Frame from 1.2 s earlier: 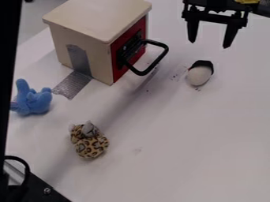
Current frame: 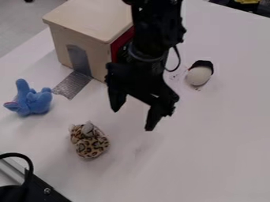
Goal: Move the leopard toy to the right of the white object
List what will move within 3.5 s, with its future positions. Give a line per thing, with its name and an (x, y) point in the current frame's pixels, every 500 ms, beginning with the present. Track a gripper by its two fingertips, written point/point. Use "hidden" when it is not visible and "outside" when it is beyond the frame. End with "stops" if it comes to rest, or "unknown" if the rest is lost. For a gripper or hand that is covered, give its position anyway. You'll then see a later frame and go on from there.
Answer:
leopard plush toy: (89, 141) (91, 141) (92, 142) (94, 142) (97, 141) (167, 98) (211, 92) (224, 93)
black robot gripper: (115, 111)/(148, 130) (95, 122)/(128, 140) (76, 134)/(108, 151) (74, 140)/(100, 152) (83, 142)/(100, 148) (154, 95)/(166, 102) (201, 89)/(212, 94) (211, 90)/(226, 97)

